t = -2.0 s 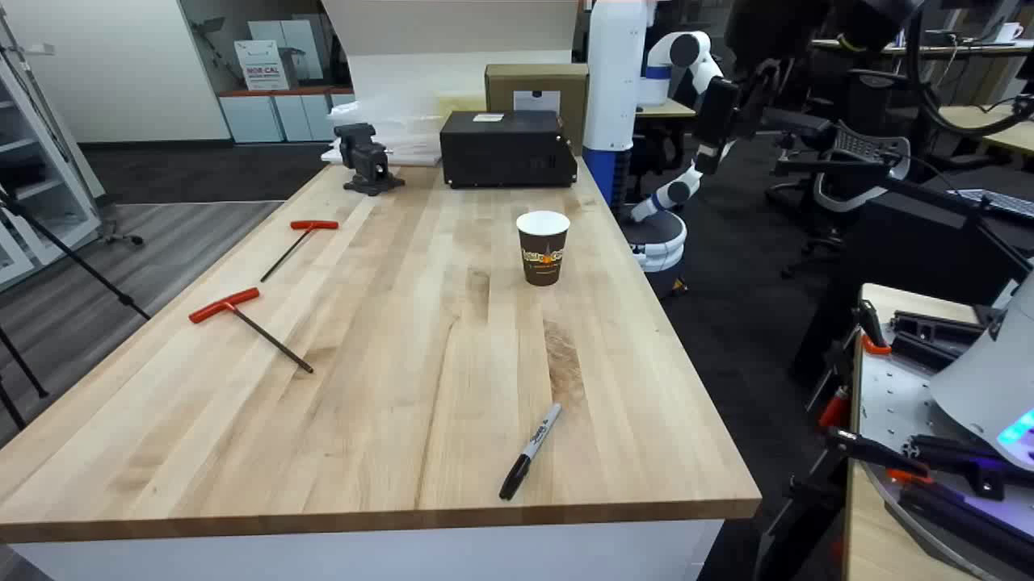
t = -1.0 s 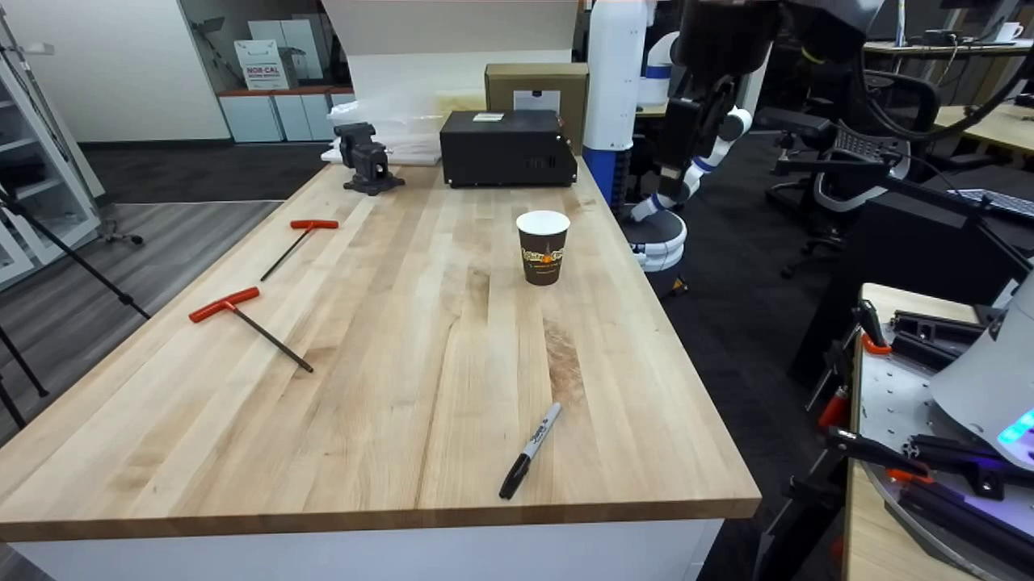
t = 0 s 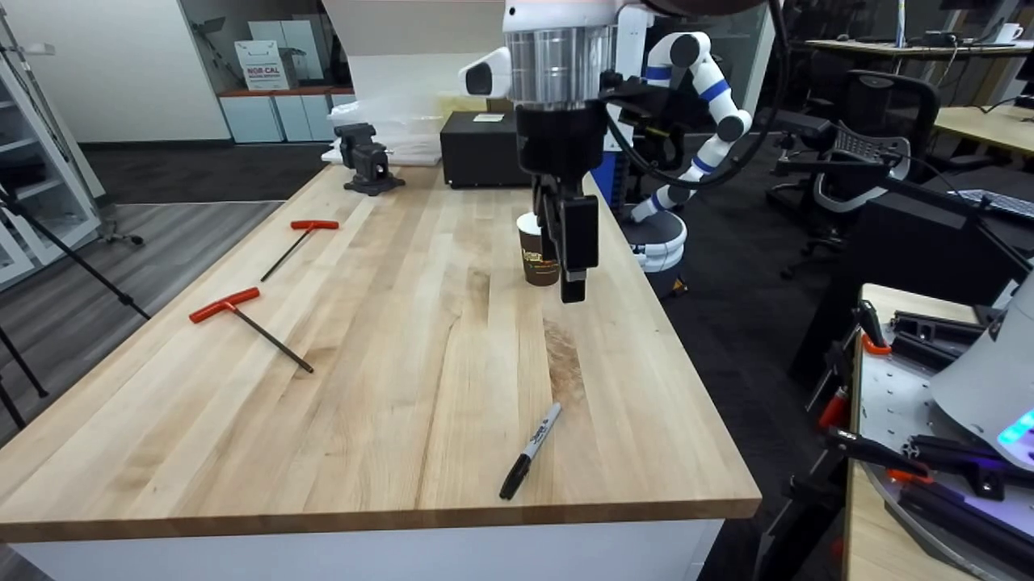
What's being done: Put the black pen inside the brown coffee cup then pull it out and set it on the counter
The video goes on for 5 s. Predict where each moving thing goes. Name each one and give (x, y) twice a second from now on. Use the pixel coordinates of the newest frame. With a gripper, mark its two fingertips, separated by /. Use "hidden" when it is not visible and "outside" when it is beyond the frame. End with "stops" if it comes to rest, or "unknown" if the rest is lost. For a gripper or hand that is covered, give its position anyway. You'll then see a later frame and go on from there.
black and gray marker pen: (530, 452) (530, 452) (530, 452) (530, 452) (530, 452) (530, 452) (530, 452) (530, 452) (525, 447) (516, 438) (500, 392)
gripper: (550, 258)/(570, 297) (577, 353)/(629, 383) (587, 422)/(661, 465) (563, 439)/(634, 493) (519, 422)/(576, 470) (488, 425)/(518, 454) (474, 403)/(511, 440) (487, 386)/(531, 431) (511, 398)/(551, 436) (526, 413)/(544, 430) (533, 415)/(539, 420)

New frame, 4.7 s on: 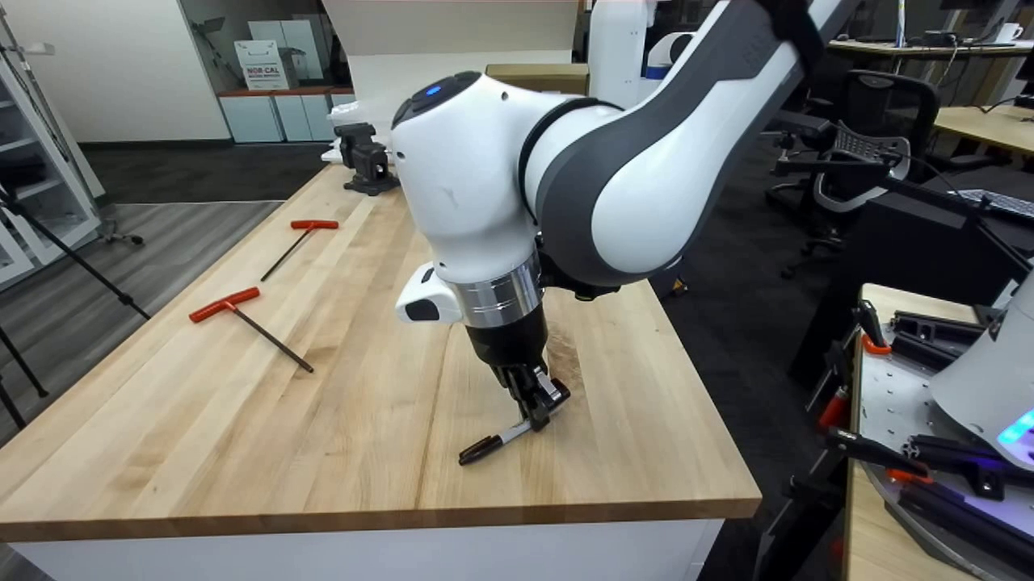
black and gray marker pen: (512, 434) (490, 355) (467, 276) (469, 206) (517, 176) (554, 177) (568, 192) (572, 211) (565, 225) (550, 235) (543, 241)
gripper: (531, 417)/(539, 424) (533, 398)/(538, 404) (484, 289)/(487, 295) (490, 200)/(491, 206) (542, 173)/(541, 178) (577, 173)/(574, 177) (598, 185)/(595, 190) (598, 208)/(595, 212) (586, 222)/(583, 227) (573, 221)/(570, 225) (521, 189)/(504, 205)

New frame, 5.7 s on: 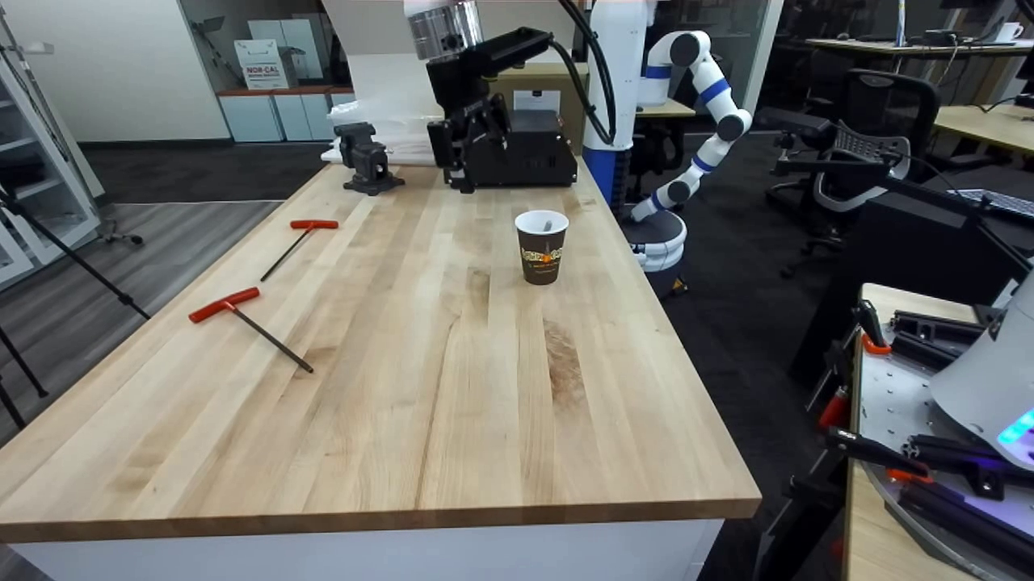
gripper: (501, 168)/(470, 191) (492, 160)/(458, 181) (530, 143)/(498, 163) (577, 196)/(549, 221) (579, 237)/(557, 269) (562, 216)/(540, 250) (551, 208)/(529, 242) (553, 214)/(531, 246) (554, 216)/(537, 237) (554, 220)/(543, 233) (552, 228)/(552, 228)

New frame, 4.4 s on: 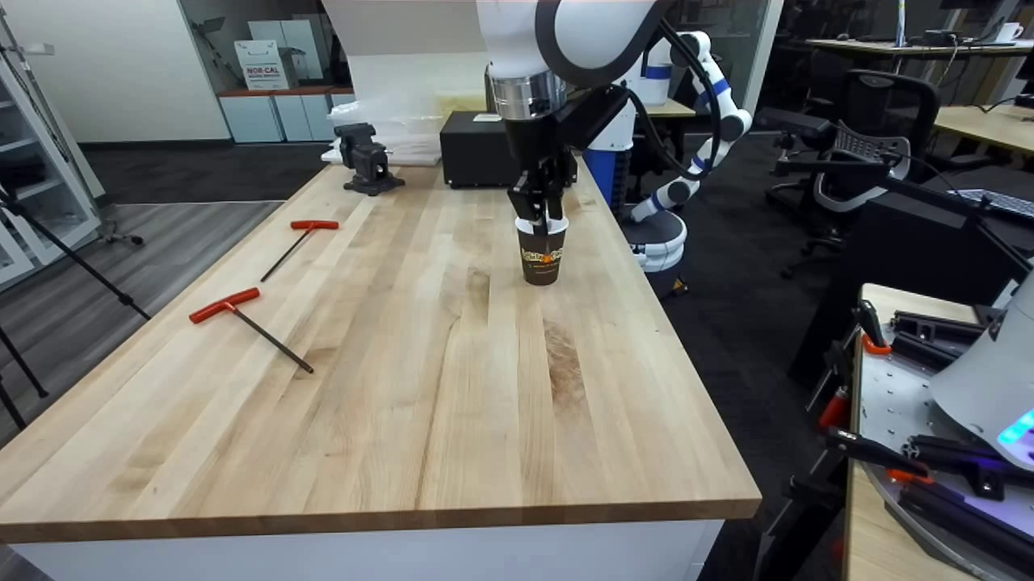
black and gray marker pen: hidden hidden hidden hidden hidden (525, 244) (523, 236) (522, 205) (527, 255) (532, 311) (538, 366)
brown paper coffee cup: (541, 247) (540, 246) (540, 245) (532, 246) (523, 246) (514, 247) stops
gripper: (555, 218)/(542, 234) (552, 228)/(551, 229) (548, 224)/(548, 224) (553, 213)/(540, 228) (553, 224)/(544, 235) (547, 225)/(543, 229) (540, 218)/(537, 222) (541, 192)/(537, 196) (520, 167)/(517, 172) (516, 235)/(515, 241) (515, 246)/(514, 261)

